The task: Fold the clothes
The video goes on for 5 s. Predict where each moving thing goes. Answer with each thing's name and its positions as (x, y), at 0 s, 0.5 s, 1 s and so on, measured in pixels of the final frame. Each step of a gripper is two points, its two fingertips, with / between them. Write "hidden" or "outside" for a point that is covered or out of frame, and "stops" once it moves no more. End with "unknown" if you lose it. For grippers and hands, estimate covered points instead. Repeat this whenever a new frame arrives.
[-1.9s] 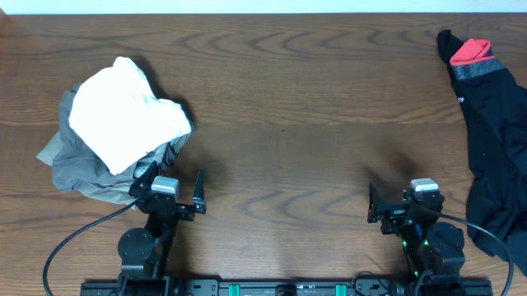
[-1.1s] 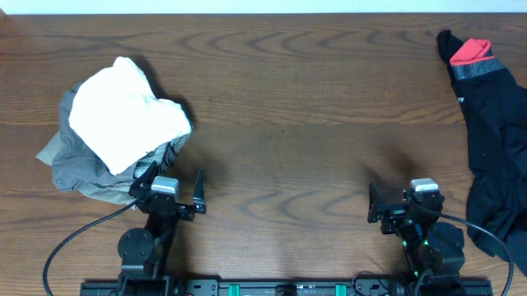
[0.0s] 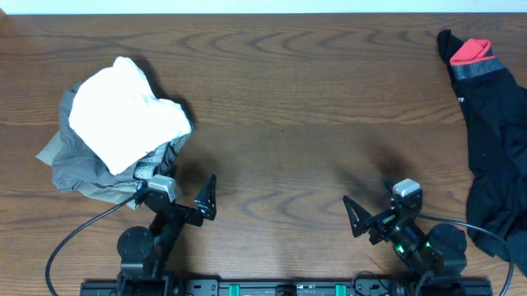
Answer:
black leggings with red waistband: (499, 156) (499, 156) (499, 156) (499, 156) (499, 156) (499, 156) (483, 140) (434, 142) (392, 147) (381, 144) (381, 144)
black garment with small white logo: (487, 111) (487, 111) (487, 111) (487, 111) (487, 111) (487, 111) (485, 108) (478, 100) (474, 97) stops
robot's left gripper: (177, 166)/(215, 175) (167, 163)/(208, 165) (173, 133)/(213, 129) (175, 131)/(215, 128) (175, 139)/(215, 134) (177, 142)/(216, 137) (174, 137)/(214, 132) (136, 113)/(186, 110) (139, 126)/(188, 122) (212, 132)/(252, 141) (253, 147)/(286, 161)
robot's right gripper: (346, 198)/(380, 181) (361, 173)/(400, 165) (354, 115)/(393, 116) (434, 59)/(466, 78) (444, 60)/(463, 83) (452, 71)/(452, 71) (439, 41)/(439, 41) (311, 67)/(311, 67) (280, 86)/(306, 80) (416, 81)/(442, 95) (423, 102)/(450, 121)

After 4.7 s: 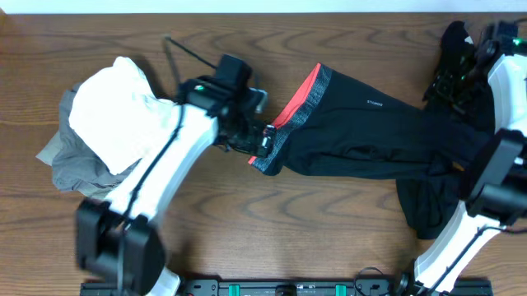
black leggings with red waistband: (381, 144) (381, 144) (375, 147) (352, 148) (354, 157) (364, 163) (356, 158) (352, 155) (348, 155) (347, 158) (345, 161)
black garment with small white logo: (474, 97) (474, 97) (474, 97) (466, 99) (481, 113) (492, 115) (495, 108) (497, 104) (497, 104) (497, 107) (497, 110)
robot's left gripper: (234, 139)/(271, 150) (257, 152)/(286, 166) (246, 167)/(246, 168) (207, 142)/(208, 142) (197, 140)/(198, 140) (196, 141)/(197, 141) (186, 120)/(187, 120) stops
robot's right gripper: (424, 99)/(450, 116) (423, 102)/(450, 121) (428, 100)/(450, 114) (431, 124)/(432, 126) (505, 174)/(505, 174) outside outside outside (487, 127)/(491, 132) (506, 158)/(506, 158) outside

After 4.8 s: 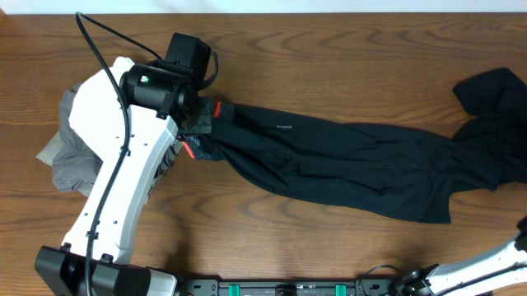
black leggings with red waistband: (348, 161) (340, 161) (336, 161) (338, 163) (343, 168) (353, 174) (353, 174) (353, 174) (349, 171) stops
robot's left gripper: (183, 123)/(187, 123) (179, 121)/(191, 122) (188, 106)/(211, 107) (194, 112)/(218, 114) (194, 111)/(218, 114) (195, 108)/(219, 111) (194, 108)/(220, 111) (193, 107)/(221, 110) (194, 104)/(222, 108) (194, 102)/(223, 106) (195, 104)/(227, 109)
robot's right gripper: outside outside (462, 117)/(484, 143) (477, 143)/(488, 155) outside outside outside outside outside outside (517, 76)/(525, 92)

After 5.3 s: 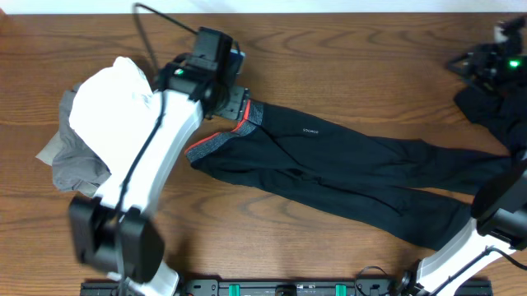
black leggings with red waistband: (347, 169) (343, 165) (332, 151) (322, 138) (315, 133) (313, 132) (313, 132) (313, 132) (325, 128) stops
robot's left gripper: (214, 96)/(241, 105) (238, 104)/(260, 115) (254, 104)/(255, 104) (223, 35)/(224, 35) (187, 39)/(214, 44) (180, 78)/(216, 82) (190, 125)/(223, 127) (191, 123)/(223, 125) (189, 119)/(224, 122) (188, 130)/(223, 133) (198, 154)/(220, 155)
robot's right gripper: (446, 65)/(458, 75) (422, 68)/(436, 76) (424, 71)/(439, 79) (429, 79)/(447, 88) (442, 109)/(471, 125) (437, 142)/(459, 159) (432, 165)/(452, 183) (434, 194)/(446, 207) (477, 187)/(477, 187) (489, 149)/(502, 163) (472, 151)/(486, 168)

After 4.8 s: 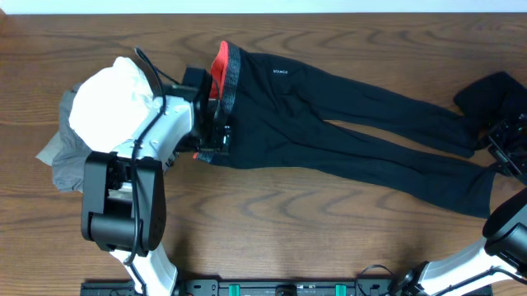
black leggings with red waistband: (329, 127) (324, 132) (315, 133) (315, 133) (315, 133) (316, 133) (319, 132) (321, 133) stops
robot's left gripper: (193, 148)/(225, 150) (196, 166)/(198, 166) (176, 156)/(188, 155) (173, 163)/(196, 160) (174, 161)/(197, 159) (180, 163)/(203, 160) (195, 163)/(220, 162) (198, 172)/(221, 172) (208, 174)/(209, 174) (208, 174)/(209, 174) (203, 162)/(204, 162)
robot's right gripper: (475, 149)/(489, 166) (471, 156)/(487, 174) (449, 193)/(467, 210) (443, 208)/(461, 225) (443, 208)/(458, 224) (456, 208)/(456, 208) (474, 189)/(474, 189) (467, 186)/(479, 199) (466, 196)/(482, 215) (464, 206)/(470, 216) (469, 210)/(469, 210)

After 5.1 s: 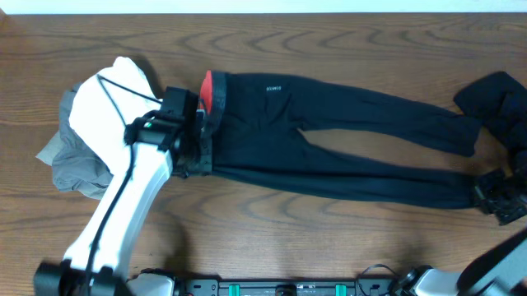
black leggings with red waistband: (322, 138) (324, 153) (328, 146) (326, 144) (324, 144) (324, 144) (324, 144) (324, 144) (324, 144) (356, 140) (334, 141)
robot's left gripper: (199, 163)/(200, 163) (187, 162)/(188, 162) (202, 125)/(203, 125) (204, 110)/(214, 111) (187, 116)/(214, 118) (199, 131)/(225, 135) (199, 129)/(226, 133) (199, 128)/(226, 132) (199, 129)/(226, 133) (198, 128)/(225, 132) (182, 112)/(215, 116)
robot's right gripper: (478, 204)/(478, 204) (498, 193)/(498, 193) (480, 150)/(480, 150) (464, 123)/(467, 131) (468, 148)/(477, 168) (477, 130)/(495, 146) (476, 130)/(500, 143) (451, 134)/(474, 143) (459, 141)/(459, 141) (502, 109)/(502, 109) (424, 106)/(424, 106)

